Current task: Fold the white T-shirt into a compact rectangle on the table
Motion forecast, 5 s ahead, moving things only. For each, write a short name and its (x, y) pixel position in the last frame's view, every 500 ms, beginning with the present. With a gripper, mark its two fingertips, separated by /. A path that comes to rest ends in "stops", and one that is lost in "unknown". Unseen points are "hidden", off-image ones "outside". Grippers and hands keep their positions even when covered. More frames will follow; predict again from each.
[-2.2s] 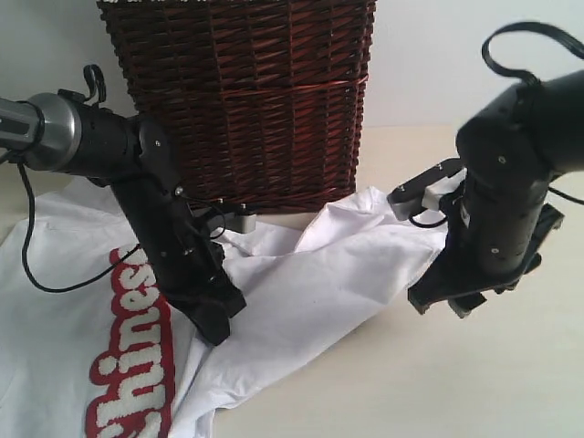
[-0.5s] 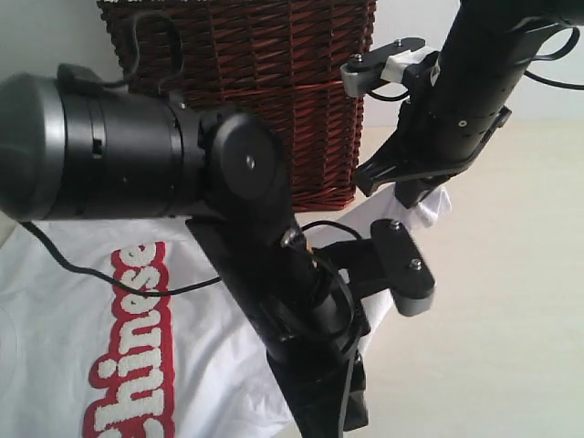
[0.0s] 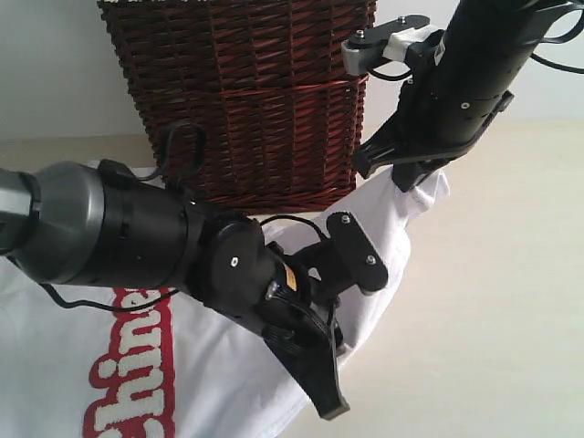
white T-shirt with red lettering: (175, 312) (175, 308) (179, 312) (182, 316) (189, 322) (206, 332) (213, 334) (228, 321) (248, 302) (259, 282) (242, 297)
robot's left gripper: (364, 348)/(373, 367) (309, 310)/(311, 312) (247, 271)/(248, 272) (250, 398)/(251, 399) (268, 422)/(269, 424) (296, 436)/outside (289, 377)/outside (305, 376)/(321, 422) (305, 384)/(318, 431) (309, 400)/outside (317, 416)/outside
robot's right gripper: (399, 184)/(401, 183) (386, 182)/(405, 173) (405, 286)/(447, 265) (387, 228)/(423, 211) (378, 263)/(402, 248) (409, 203)/(411, 201) (398, 268)/(423, 252) (419, 233)/(420, 232) (427, 136)/(429, 135) (436, 44)/(438, 43) (450, 121)/(498, 93)

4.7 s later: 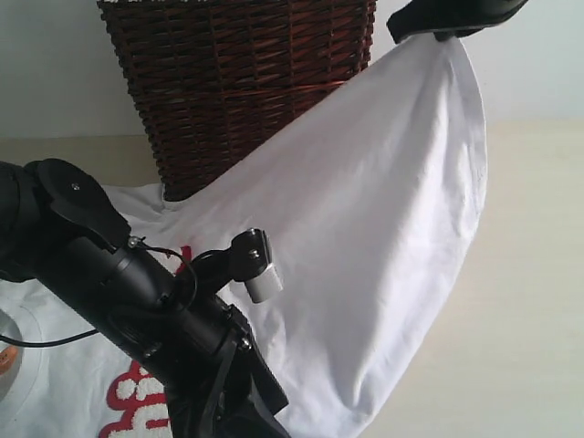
white T-shirt with red lettering: (261, 274) (230, 312) (230, 312) (222, 311) (197, 308) (191, 307) (190, 307) (192, 307) (214, 310) (269, 322) (283, 326)
robot's left gripper: (317, 416)/outside (317, 416)/outside (323, 420)/outside (323, 419)/outside outside outside outside outside outside outside outside
robot's right gripper: (439, 37)/(441, 36) (487, 178)/(529, 160) (469, 292)/(508, 284) (483, 294)/(494, 292) (398, 179)/(404, 180) (349, 182)/(387, 184) (388, 258)/(427, 251) (387, 267)/(403, 264) (446, 283)/(448, 283) (574, 329)/(577, 328) outside

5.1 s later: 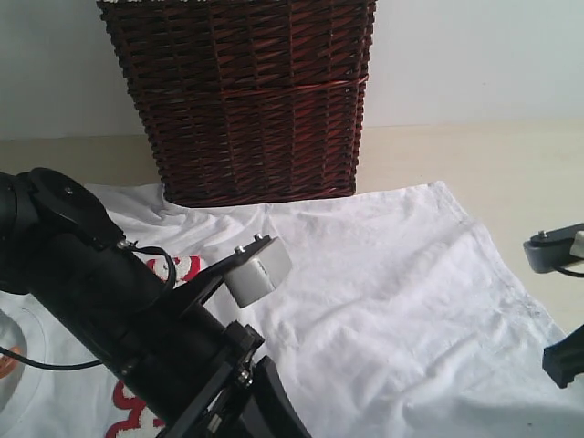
robot's left gripper: outside outside (315, 286)/(324, 294) (196, 229)/(196, 229) (180, 253)/(203, 274) outside (21, 374)/outside (50, 328)/(20, 417) (43, 356)/outside (49, 360)/outside (46, 362)/outside
robot's right gripper: outside outside (509, 302)/(533, 297) (504, 278)/(522, 272) (479, 278)/(507, 271) (450, 214)/(483, 210) (437, 212)/(469, 209) stops

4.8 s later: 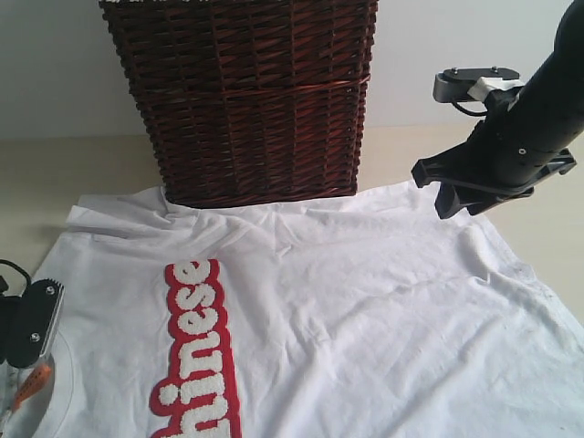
white T-shirt with red lettering: (292, 323) (292, 324) (292, 324) (292, 324) (292, 324) (280, 323) stops
robot's left gripper: (45, 352)/outside (40, 361)/outside (45, 378)/outside (43, 374)/outside (41, 372)/outside outside stops
robot's right gripper: (436, 212)/(467, 209) (436, 211)/(467, 208) (436, 212)/(467, 209) (436, 212)/(467, 208) (436, 211)/(467, 208) (440, 212)/(470, 207) (445, 212)/(475, 207) (441, 212)/(472, 207) (431, 220)/(481, 207) (462, 255)/(500, 216) (519, 326)/(521, 253)

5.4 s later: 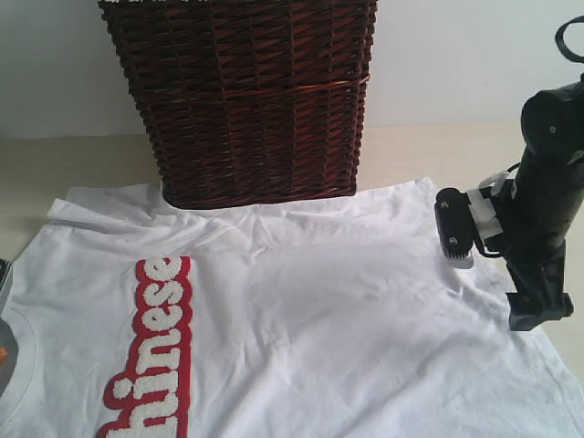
robot's right gripper: (520, 327)/(498, 252) (508, 311)/(482, 243) (522, 321)/(496, 258) (512, 319)/(484, 257) (512, 319)/(484, 257) (512, 319)/(484, 256) (511, 319)/(484, 256) (501, 294)/(493, 277) (497, 288)/(495, 283) stops

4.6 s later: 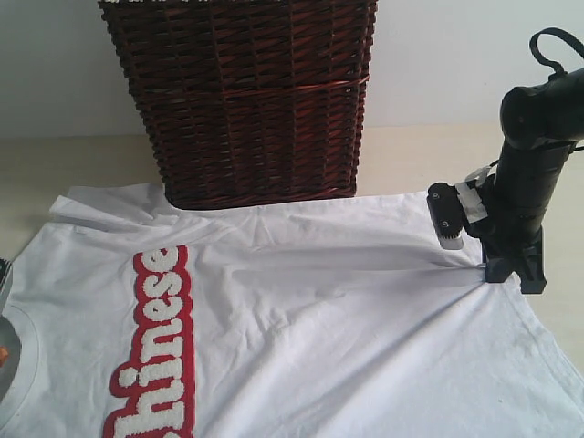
white T-shirt with red lettering: (277, 321) (277, 321) (277, 321) (277, 321) (273, 320) (259, 257) (248, 159) (292, 219) (301, 224) (294, 307) (278, 361)
robot's right gripper: (496, 286)/(493, 281) (493, 286)/(491, 281) (493, 287)/(491, 281) (492, 287)/(491, 282) (503, 281)/(502, 276) (509, 250)/(510, 245) outside outside outside outside outside

